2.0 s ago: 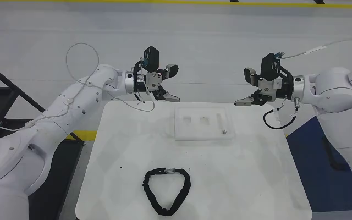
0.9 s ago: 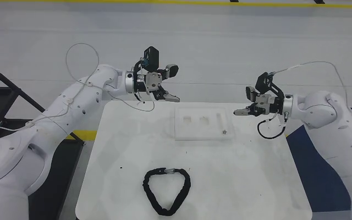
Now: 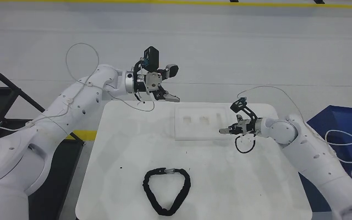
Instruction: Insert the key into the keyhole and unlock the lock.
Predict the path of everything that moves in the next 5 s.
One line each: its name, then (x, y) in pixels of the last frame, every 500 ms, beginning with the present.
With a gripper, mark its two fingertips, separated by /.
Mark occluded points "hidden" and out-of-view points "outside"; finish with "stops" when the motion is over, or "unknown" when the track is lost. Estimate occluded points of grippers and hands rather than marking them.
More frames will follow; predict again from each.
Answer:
small silver key: hidden hidden (224, 132) (224, 132) (224, 132) (223, 126) (227, 121) (232, 116) (235, 114) stops
robot's left gripper: (178, 67)/(180, 100) (178, 67)/(180, 100) (178, 67)/(180, 100) (178, 67)/(180, 100) (178, 67)/(180, 100) (178, 67)/(180, 100) (178, 67)/(180, 100) (178, 67)/(180, 100) (178, 67)/(180, 100) (179, 76)/(182, 109) (180, 114)/(179, 145)
robot's right gripper: (219, 133)/(234, 120) (210, 137)/(229, 129) (214, 134)/(224, 131) (217, 134)/(224, 132) (222, 133)/(222, 133) (224, 126)/(224, 126) (222, 121)/(223, 121) (233, 116)/(233, 116) (235, 114)/(235, 114) stops

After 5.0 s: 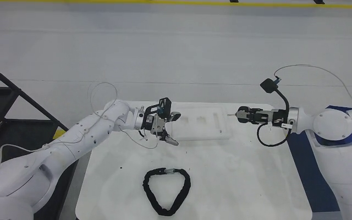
small silver key: (235, 114) (235, 114) (235, 114) (235, 114) (235, 114) (235, 114) (235, 114) (235, 114) (231, 121) (222, 139) (222, 139)
black chain lock: (167, 190) (167, 190) (167, 190) (167, 190) (167, 190) (167, 190) (167, 190) (168, 190) (171, 178) (182, 170) (191, 161)
robot's left gripper: (180, 114)/(179, 145) (177, 137)/(173, 168) (176, 148)/(170, 178) (176, 148)/(171, 178) (171, 152)/(168, 183) (169, 153)/(169, 185) (171, 162)/(171, 178) (174, 168)/(174, 169) (182, 154)/(182, 155) (194, 153)/(194, 155) (201, 144)/(201, 145)
robot's right gripper: (235, 114)/(235, 114) (235, 114)/(235, 114) (235, 114)/(235, 114) (235, 114)/(235, 114) (235, 114)/(235, 114) (235, 114)/(235, 114) (235, 114)/(235, 114) (235, 114)/(235, 114) (230, 126)/(230, 126) (222, 140)/(222, 140) (223, 139)/(223, 139)

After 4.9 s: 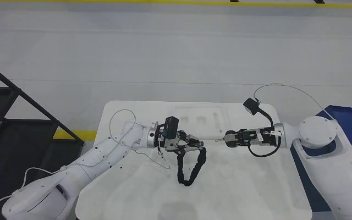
small silver key: (223, 139) (221, 141) (219, 142) (219, 142) (219, 140) (219, 139) (218, 139) (217, 138) stops
black chain lock: (191, 161) (194, 159) (196, 158) (199, 156) (200, 156) (200, 156) (201, 155) (201, 155) (201, 155) (199, 156) (196, 158)
robot's left gripper: (201, 144)/(201, 145) (201, 144)/(201, 145) (207, 140)/(207, 141) (209, 139)/(209, 140) (210, 137)/(210, 138) (211, 137)/(211, 138) (212, 136)/(212, 137) (212, 135)/(212, 136) (212, 136)/(212, 137) (211, 137)/(211, 138) (207, 144)/(206, 145)
robot's right gripper: (223, 139)/(223, 139) (222, 139)/(222, 139) (218, 143)/(218, 143) (218, 141)/(218, 141) (218, 139)/(218, 139) (218, 138)/(218, 138) (217, 137)/(218, 137) (216, 137)/(217, 137) (214, 136)/(215, 136) (212, 144)/(233, 124) (230, 165)/(237, 134)

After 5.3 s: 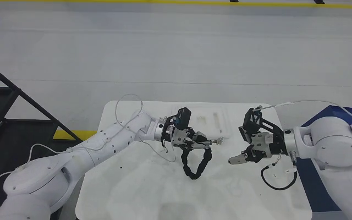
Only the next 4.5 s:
small silver key: (217, 141) (218, 143) (219, 145) (219, 145) (219, 146) (211, 151) (202, 156) stops
black chain lock: (196, 158) (196, 160) (197, 161) (197, 161) (198, 162) (195, 162) (192, 163) stops
robot's left gripper: (208, 142)/(208, 143) (210, 145)/(210, 146) (210, 147)/(210, 148) (211, 149)/(211, 150) (211, 150)/(211, 151) (205, 150)/(205, 151) (191, 155)/(191, 156) (194, 133)/(195, 157) (187, 88)/(190, 119) (176, 71)/(179, 102)
robot's right gripper: (230, 165)/(237, 134) (225, 163)/(232, 126) (225, 166)/(226, 130) (218, 153)/(218, 142) (216, 145)/(216, 145) (216, 152)/(218, 136) (221, 165)/(222, 131) (221, 165)/(219, 131) (222, 130)/(222, 97) (226, 110)/(227, 78)

